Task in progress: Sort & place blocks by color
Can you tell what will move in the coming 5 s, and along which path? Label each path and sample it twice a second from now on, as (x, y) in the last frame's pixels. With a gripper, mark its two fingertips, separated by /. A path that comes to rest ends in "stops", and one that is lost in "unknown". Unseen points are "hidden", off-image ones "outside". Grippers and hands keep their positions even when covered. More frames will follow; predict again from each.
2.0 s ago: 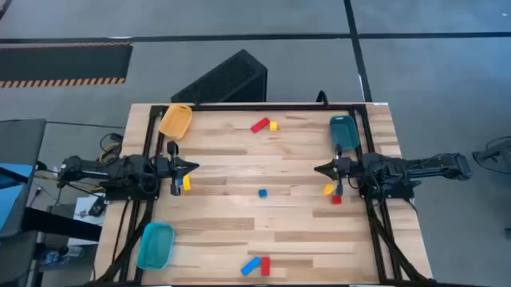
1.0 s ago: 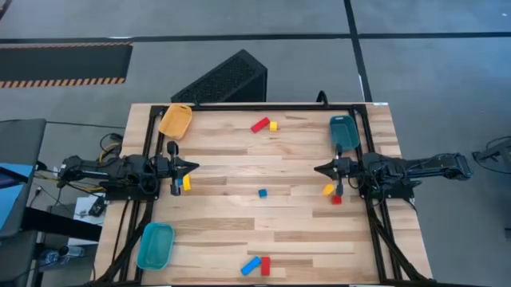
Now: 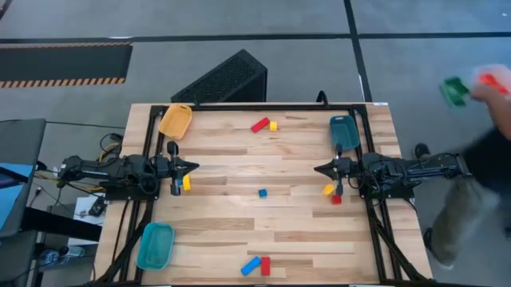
robot's left gripper: (199, 166)/(199, 166) (197, 157)/(197, 157) (198, 157)/(198, 157) (201, 158)/(201, 158) (196, 145)/(198, 146) (201, 133)/(206, 138) (211, 128)/(215, 133) (213, 128)/(218, 133) (210, 127)/(215, 132) (208, 125)/(213, 130) (202, 115)/(208, 119)
robot's right gripper: (314, 170)/(314, 168) (314, 170)/(314, 169) (314, 170)/(314, 168) (315, 161)/(315, 160) (316, 150)/(317, 145) (311, 143)/(317, 136) (296, 138)/(302, 129) (276, 126)/(282, 117) (271, 130)/(274, 121) (273, 131)/(275, 125) (270, 128)/(272, 123)

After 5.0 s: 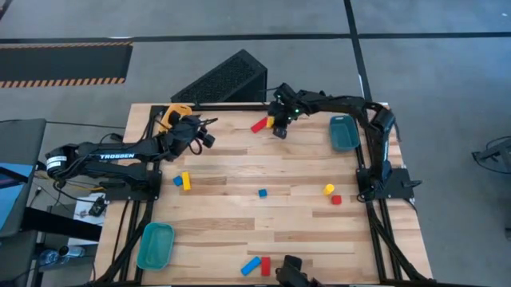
yellow cube: (271, 122) (278, 130) (275, 140) (272, 143) (271, 142) (237, 120) hidden hidden hidden hidden hidden
robot's left gripper: (202, 115)/(208, 119) (241, 118)/(247, 128) (272, 136)/(274, 145) (275, 139)/(277, 149) (274, 141)/(275, 145) (236, 116)/(239, 120) (181, 115)/(187, 116) (177, 121)/(183, 122) (177, 120)/(183, 121) (174, 116)/(186, 119) (201, 106)/(212, 113)
robot's right gripper: (270, 128)/(272, 123) (276, 135)/(279, 129) (274, 144)/(277, 138) (270, 147)/(273, 140) (269, 152)/(272, 143) (270, 157)/(274, 144) (270, 158)/(273, 145) (270, 154)/(274, 142) (270, 153)/(274, 142) (276, 150)/(281, 140) (284, 161)/(289, 151)

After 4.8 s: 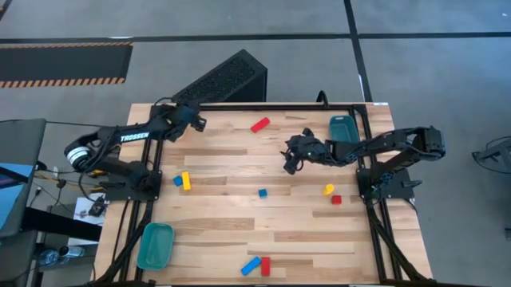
yellow cylinder: (328, 190) (328, 190) hidden (328, 190) (328, 190) (328, 190) (326, 186) (314, 169) (301, 151) (294, 135) (288, 134)
robot's left gripper: (182, 109)/(194, 114) (230, 114)/(237, 126) (234, 118)/(240, 131) (235, 121)/(240, 134) (237, 122)/(241, 135) (238, 121)/(243, 134) (237, 117)/(243, 129) (254, 119)/(259, 126) (269, 126)/(270, 138) (272, 127)/(273, 141) (270, 123)/(272, 137)
robot's right gripper: (279, 153)/(285, 143) (289, 168)/(294, 158) (317, 185)/(322, 175) (334, 193)/(339, 183) (332, 195)/(337, 185) (326, 194)/(330, 184) (324, 192)/(325, 186) (308, 171)/(311, 166) (292, 155)/(295, 149) (291, 134)/(293, 128) (277, 133)/(279, 127)

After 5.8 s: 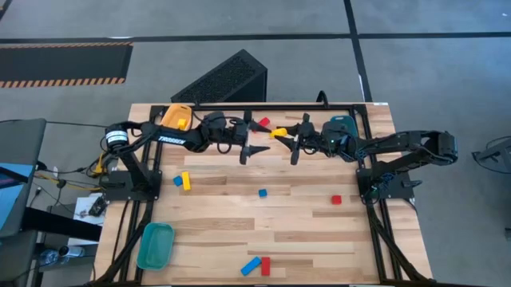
robot's left gripper: (272, 135)/(270, 149) (273, 134)/(274, 149) (269, 127)/(274, 142) (269, 128)/(275, 143) (272, 125)/(278, 140) (276, 133)/(278, 140) (274, 131)/(276, 137) (235, 106)/(239, 110) (178, 117)/(183, 119) (170, 118)/(179, 121) (178, 116)/(189, 122)
robot's right gripper: (275, 134)/(277, 128) (273, 136)/(275, 130) (273, 138)/(275, 131) (274, 134)/(276, 128) (273, 137)/(275, 131) (273, 140)/(274, 134) (272, 141)/(274, 134) (275, 135)/(280, 126) (275, 135)/(280, 126) (275, 139)/(280, 129) (273, 148)/(276, 136)

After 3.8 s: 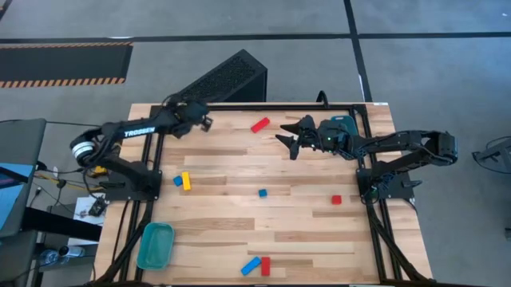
long yellow block: (186, 181) (186, 181) (186, 181) (186, 181) (186, 181) (186, 181) (186, 180) (185, 181) (190, 176) (195, 171) (198, 167)
robot's left gripper: (190, 111)/(195, 113) (173, 118)/(179, 120) (172, 117)/(182, 122) (189, 121)/(200, 127) (182, 162)/(192, 170) (183, 170)/(194, 174) (180, 173)/(191, 175) (182, 174)/(188, 176) (198, 164)/(201, 166) (202, 160)/(206, 162) (202, 158)/(206, 160)
robot's right gripper: (275, 135)/(280, 126) (275, 138)/(279, 128) (274, 144)/(278, 133) (271, 150)/(274, 138) (271, 147)/(275, 136) (272, 146)/(275, 134) (272, 144)/(276, 133) stops

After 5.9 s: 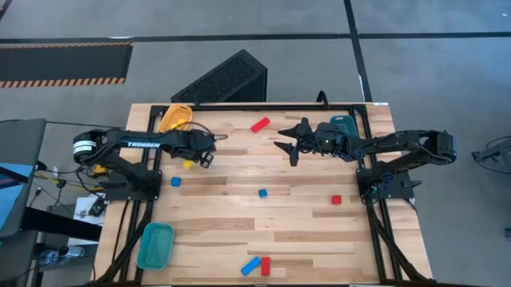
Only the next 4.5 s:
long yellow block: (190, 161) (180, 138) (174, 124) (179, 124) hidden hidden hidden hidden (177, 122) (177, 122)
robot's left gripper: (192, 150)/(195, 152) (176, 115)/(180, 117) (174, 109)/(181, 112) (180, 111)/(188, 114) (198, 120)/(203, 124) (183, 122)/(189, 125) (185, 119)/(191, 123) (201, 130)/(206, 136) (201, 162)/(205, 169) (221, 142)/(226, 148)
robot's right gripper: (273, 143)/(277, 132) (273, 143)/(277, 132) (271, 147)/(274, 135) (271, 149)/(274, 137) (271, 149)/(274, 138) (270, 152)/(272, 141) (269, 154)/(272, 143) (265, 159)/(268, 150) (253, 174)/(259, 162) (267, 146)/(273, 135)

